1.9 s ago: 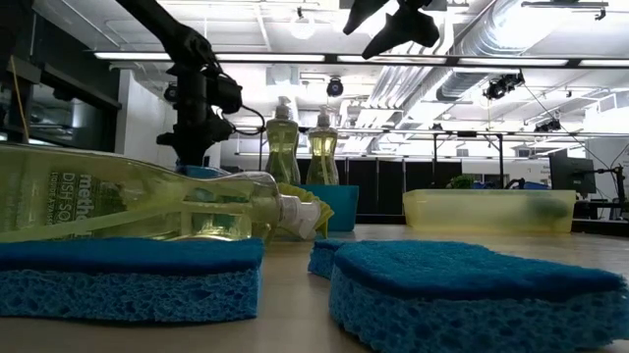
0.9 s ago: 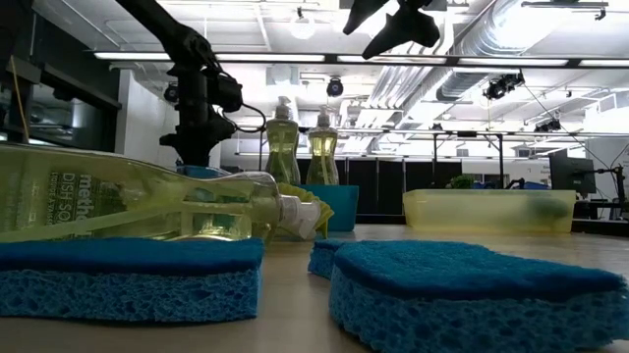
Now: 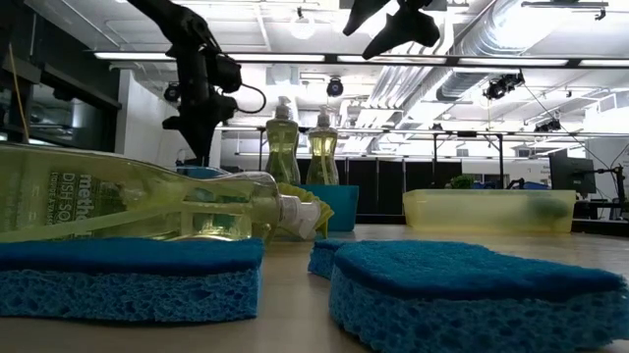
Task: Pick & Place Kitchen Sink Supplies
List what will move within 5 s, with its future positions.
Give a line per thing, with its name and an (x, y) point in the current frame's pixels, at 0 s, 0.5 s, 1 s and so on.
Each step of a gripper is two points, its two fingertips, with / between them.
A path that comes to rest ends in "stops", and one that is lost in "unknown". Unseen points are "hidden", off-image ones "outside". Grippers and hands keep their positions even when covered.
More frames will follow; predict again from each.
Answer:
robot's left gripper: (199, 148)/(204, 146) (204, 126)/(209, 123) (206, 85)/(211, 82) (182, 68)/(185, 61) (149, 71)/(148, 61) (115, 54)/(112, 44) (106, 57)/(103, 47) (108, 58)/(107, 48) (109, 60)/(109, 50) (108, 62)/(108, 52) (104, 64)/(105, 54)
robot's right gripper: (344, 35)/(362, 58) (344, 35)/(362, 58) (346, 31)/(364, 56) (349, 5)/(364, 35) (332, 24)/(334, 56) (288, 70)/(283, 97) (253, 132)/(248, 132) (237, 134)/(240, 141) (246, 153)/(235, 150) (251, 232)/(235, 213) (241, 238)/(229, 223)

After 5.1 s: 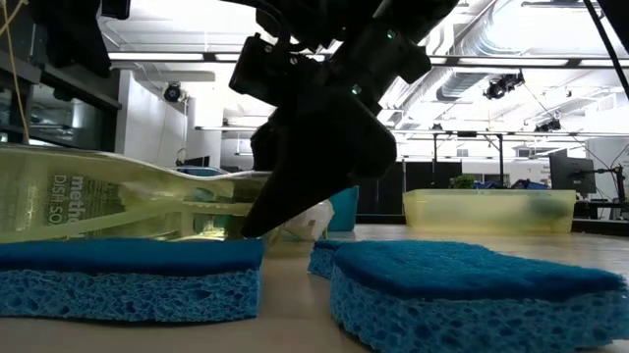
yellow dish soap bottle: (121, 200) (136, 195) (153, 179) (197, 123) (284, 92) (326, 102) (328, 123) (330, 144) (332, 155) (334, 158) (335, 161)
robot's right gripper: (242, 238)/(231, 224) (244, 234)/(235, 223) (283, 186)/(275, 194) (300, 89)/(298, 116) (344, 39)/(348, 66) (357, 64)/(369, 80) (369, 47)/(378, 59) (347, 90)/(353, 97) (355, 111)/(361, 116) (357, 117)/(364, 119) (354, 121)/(360, 123)

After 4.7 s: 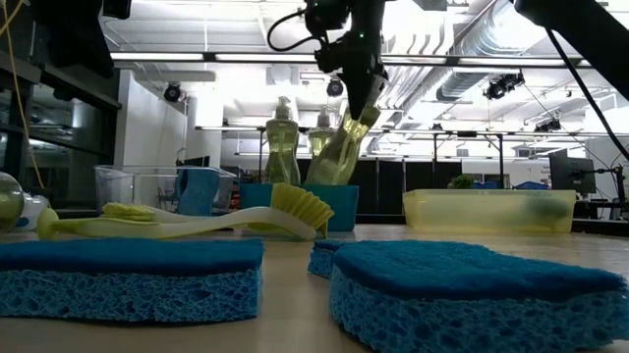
yellow dish soap bottle: (334, 160) (335, 161) (336, 164) (338, 171) (336, 170) (333, 170) (329, 169) (327, 169) (325, 169) (317, 169) (319, 169)
robot's right gripper: (357, 120)/(364, 121) (356, 122)/(360, 123) (360, 123)/(361, 122) (361, 138)/(359, 135) (354, 137)/(351, 133) (347, 136)/(344, 129) (339, 133)/(336, 126) (335, 132)/(332, 125) (330, 131)/(329, 124) (313, 127)/(315, 127) (312, 128)/(315, 127)

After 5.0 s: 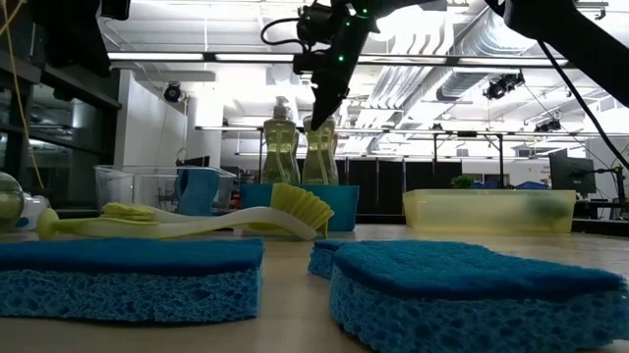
robot's left gripper: (103, 63)/(103, 53) (103, 63)/(103, 53) (103, 63)/(103, 53) (103, 63)/(103, 53) (105, 63)/(104, 53) (134, 80)/(128, 67) (164, 118)/(152, 103) (175, 150)/(161, 134) (162, 178)/(143, 165) (122, 193)/(96, 185) (94, 234)/(68, 238)
robot's right gripper: (312, 128)/(315, 127) (319, 129)/(322, 126) (330, 131)/(331, 124) (347, 103)/(354, 99) (355, 81)/(365, 91) (350, 70)/(366, 79) (361, 72)/(380, 76) (383, 90)/(411, 110) (436, 121)/(455, 139) (473, 163)/(482, 174) (472, 162)/(478, 173)

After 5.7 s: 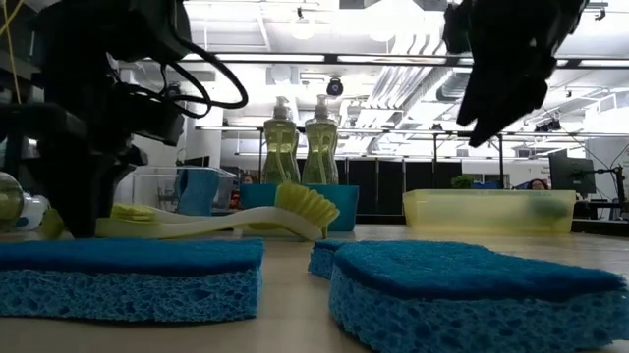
yellow and white dish brush: (200, 220) (275, 170) (332, 103) (346, 91) (361, 79) (382, 48) (396, 29) (403, 32) (411, 18) (412, 3) (411, 2)
robot's left gripper: (94, 227)/(86, 228) (171, 171)/(166, 170) (240, 114)/(238, 112) (276, 87)/(275, 85) (280, 81)/(280, 79) (307, 63)/(308, 60) (335, 38)/(338, 33) (341, 47)/(344, 41) (366, 20)/(369, 13) (383, 1)/outside outside
robot's right gripper: (462, 131)/(472, 150) (452, 86)/(466, 116) (468, 30)/(473, 79) outside/(424, 15) outside/(377, 34) outside/(426, 15) outside/(478, 16) outside/(488, 22) (481, 19)/(492, 55) outside/(450, 25) outside

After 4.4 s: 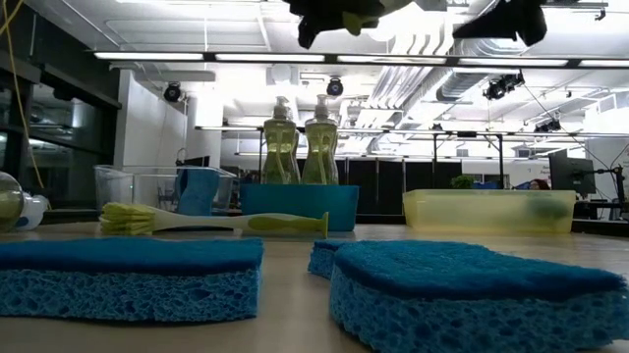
yellow and white dish brush: (413, 3) (411, 2) (409, 1) (408, 0) (408, 1) (412, 3) (438, 15) (457, 56) (461, 101) (471, 140) (475, 153)
robot's left gripper: (381, 3)/outside outside outside outside outside (385, 3)/outside (340, 2)/outside (317, 29)/(322, 8) (312, 36)/(312, 17) (301, 44)/(300, 27) (301, 45)/(299, 29)
robot's right gripper: outside/(452, 36) outside outside outside outside outside outside (449, 44)/(450, 45) (451, 98)/(452, 98) (467, 145)/(468, 145) (464, 158)/(465, 158)

